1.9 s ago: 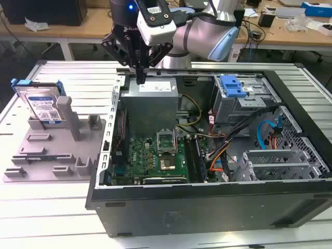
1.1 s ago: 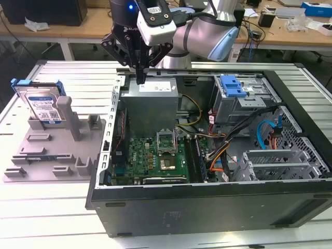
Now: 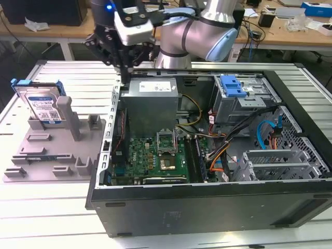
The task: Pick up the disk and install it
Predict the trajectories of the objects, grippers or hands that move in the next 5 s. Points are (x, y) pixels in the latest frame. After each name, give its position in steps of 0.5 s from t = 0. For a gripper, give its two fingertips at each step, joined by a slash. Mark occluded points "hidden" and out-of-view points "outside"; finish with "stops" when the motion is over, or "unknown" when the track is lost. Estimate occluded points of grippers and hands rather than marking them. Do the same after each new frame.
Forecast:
gripper: (133, 81)/(133, 81) (120, 81)/(119, 81) (105, 81)/(105, 81) (96, 80)/(96, 80) (89, 77)/(89, 77) (80, 74)/(80, 74) (71, 72)/(71, 72) (62, 70)/(62, 70) (54, 68)/(54, 68) stops

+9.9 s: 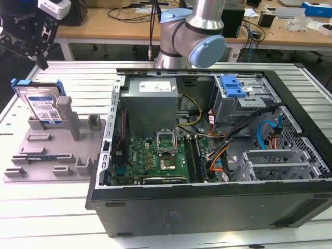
gripper: (48, 69)/(48, 69) (48, 69)/(47, 69) (47, 70)/(47, 70) (47, 70)/(47, 70) (47, 70)/(46, 70) (46, 70)/(46, 71) (48, 69)/(45, 72) (49, 67)/(43, 74) stops

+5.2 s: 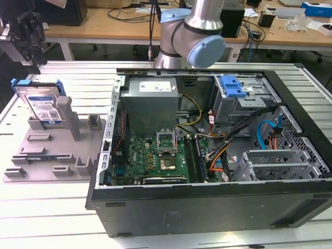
gripper: (46, 66)/(41, 75) (40, 66)/(34, 75) (37, 65)/(31, 74) (34, 66)/(28, 75) (32, 66)/(26, 75) (30, 67)/(25, 76) (31, 68)/(25, 77) (31, 69)/(25, 78) (31, 70)/(25, 79) (31, 71)/(25, 80) (31, 72)/(26, 81)

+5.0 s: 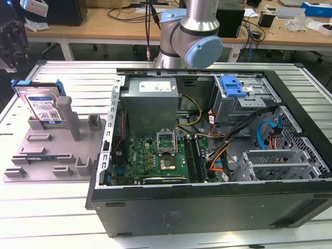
gripper: (31, 72)/(26, 81) (32, 74)/(26, 83) (32, 76)/(27, 85) (33, 77)/(27, 86) (33, 78)/(27, 87) (33, 80)/(28, 89) (33, 81)/(28, 90) (34, 82)/(29, 91) stops

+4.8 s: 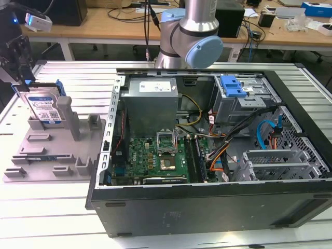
gripper: (35, 83)/(30, 93) (35, 84)/(30, 94) (35, 85)/(31, 94) (36, 86)/(31, 95) (36, 87)/(31, 96) (37, 87)/(32, 97) (37, 88)/(32, 97) stops

